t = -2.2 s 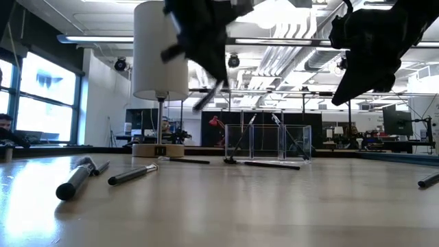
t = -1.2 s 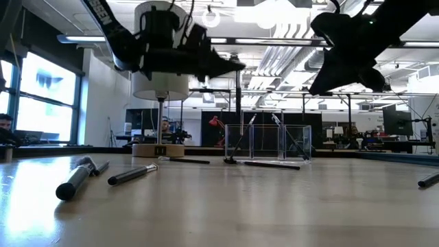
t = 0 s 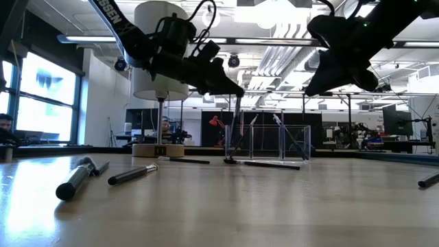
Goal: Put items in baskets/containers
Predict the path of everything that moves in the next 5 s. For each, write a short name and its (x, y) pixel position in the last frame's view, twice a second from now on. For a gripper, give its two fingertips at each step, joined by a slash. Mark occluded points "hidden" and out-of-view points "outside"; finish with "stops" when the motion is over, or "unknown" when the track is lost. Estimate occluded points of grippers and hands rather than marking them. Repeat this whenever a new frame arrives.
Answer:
large powder brush: (236, 117) (243, 131) stops
thin black makeup brush: (434, 179) (434, 179) (434, 179) (434, 179) (434, 179) (434, 179) (434, 179) (434, 179) (426, 177) (386, 169) (347, 161)
robot's left gripper: (241, 91)/(243, 90) (251, 61)/(256, 57) (238, 44)/(239, 43) (213, 57)/(213, 56) (137, 55)/(137, 55) (120, 47)/(120, 47) (114, 57)/(114, 57) stops
robot's right gripper: (307, 94)/(308, 94) (313, 99)/(313, 99) (324, 103)/(324, 104) (329, 100)/(329, 100) (329, 94)/(329, 94) (411, 125)/(416, 125) (432, 149)/outside (433, 177)/outside (436, 178)/(438, 178) (425, 177)/(425, 177) (342, 156)/(342, 156)

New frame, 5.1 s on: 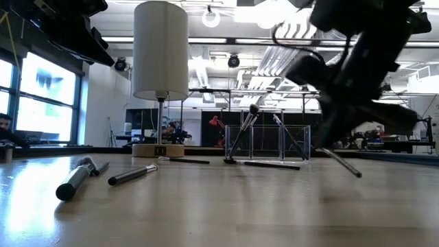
thin black makeup brush: (339, 160) (273, 106) (260, 85) (263, 105) (265, 139) stops
robot's left gripper: (113, 60)/(113, 60) (120, 60)/(120, 60) (133, 51)/(133, 51) (133, 52)/(133, 52) (133, 51)/(133, 51) (133, 53)/(132, 49) (138, 47)/(142, 42) (113, 98)/(126, 94) (98, 133)/(114, 132) (106, 147)/(122, 147) (101, 154)/(116, 153)
robot's right gripper: (322, 147)/(322, 147) (256, 79)/(256, 79) (258, 55)/(258, 55) (257, 85)/(257, 85) (251, 67)/(255, 69) (265, 43)/(265, 43) (315, 100)/(315, 101) (356, 131)/(356, 131) (358, 131)/(358, 131) (355, 129)/(355, 129) (355, 128)/(355, 128)

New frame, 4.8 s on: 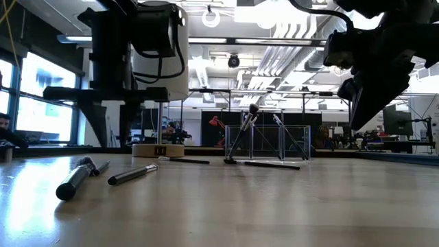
thin black makeup brush: (102, 168) (102, 168) (102, 168) (111, 162) (149, 143) (203, 116) (257, 89) (266, 98) (265, 107) (268, 121) (270, 135)
robot's left gripper: (106, 148)/(121, 148) (102, 162)/(117, 161) (100, 166)/(106, 165) (104, 164)/(104, 164) (180, 104)/(180, 104) (234, 47)/(234, 47) (261, 63)/(261, 63) (270, 74)/(270, 74) (266, 84)/(271, 81) (258, 55)/(263, 49) (226, 76)/(226, 76)
robot's right gripper: (355, 128)/(355, 128) (355, 128)/(355, 128) (355, 128)/(355, 128) (355, 128)/(354, 128) (353, 128)/(353, 128) (339, 125)/(339, 125) (332, 125)/(332, 125) (327, 124)/(327, 124) (328, 125)/(329, 125) (331, 126)/(331, 126) (325, 122)/(325, 122)

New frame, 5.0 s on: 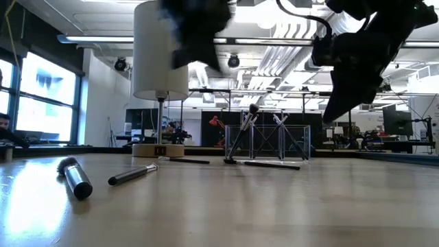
robot's left gripper: (226, 76)/(226, 76) (146, 74)/(146, 74) (112, 70)/(112, 70) (105, 64)/(105, 64) stops
robot's right gripper: (325, 122)/(325, 122) (277, 80)/(277, 80) (237, 67)/(237, 67) (213, 75)/(213, 75) (212, 81)/(212, 81) (215, 87)/(215, 87) (231, 131)/(231, 131) (228, 138)/(233, 139) (227, 155)/(235, 155) (234, 162)/(235, 162) (235, 145)/(235, 145)

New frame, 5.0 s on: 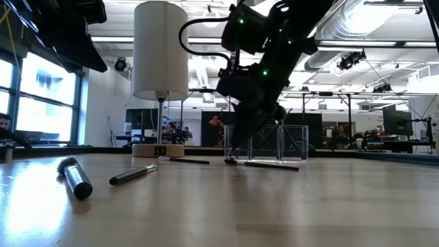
long black makeup brush: (261, 165) (261, 165) (261, 165) (261, 165) (261, 164) (267, 154) (282, 108) (287, 94) (287, 102) (287, 110) (286, 118)
robot's left gripper: (106, 66)/(106, 66) (105, 66)/(105, 66) (106, 66)/(106, 66) (106, 66)/(106, 66) (105, 66)/(105, 66) (105, 66)/(105, 66) (109, 66)/(109, 66) (126, 56)/(126, 56) (132, 49)/(132, 49) stops
robot's right gripper: (235, 145)/(235, 145) (235, 131)/(235, 131) (241, 132)/(243, 133) (234, 152)/(241, 152) (219, 165)/(225, 164) (212, 147)/(212, 147) (241, 70)/(241, 70) (274, 59)/(274, 59) (263, 63)/(263, 63) (268, 81)/(268, 81) (269, 74)/(271, 78)

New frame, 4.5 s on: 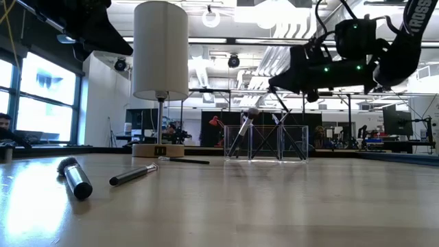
thick black and silver brush: (75, 178) (75, 178) (75, 178) (75, 178) (75, 178) (75, 178) (82, 172) (116, 142) (150, 112) (173, 93) (190, 82)
long black makeup brush: (287, 110) (286, 118) (286, 126) (286, 134) stops
robot's left gripper: (132, 48)/(132, 48) (132, 48)/(132, 48) (131, 52)/(133, 43) (148, 39)/(153, 27) (135, 67)/(150, 59) (70, 134)/(98, 132) (53, 174)/(84, 173) (56, 181)/(69, 181) (126, 140)/(127, 140) (196, 29)/(196, 29) (187, 54)/(187, 54)
robot's right gripper: (268, 81)/(268, 81) (269, 74)/(271, 78) (268, 46)/(268, 52) (326, 92)/(326, 93) (375, 145)/(375, 144) (376, 148)/(375, 148) (368, 137)/(367, 137) (365, 134)/(364, 134) (362, 133)/(362, 133) (353, 129)/(353, 130) (329, 120)/(330, 120)

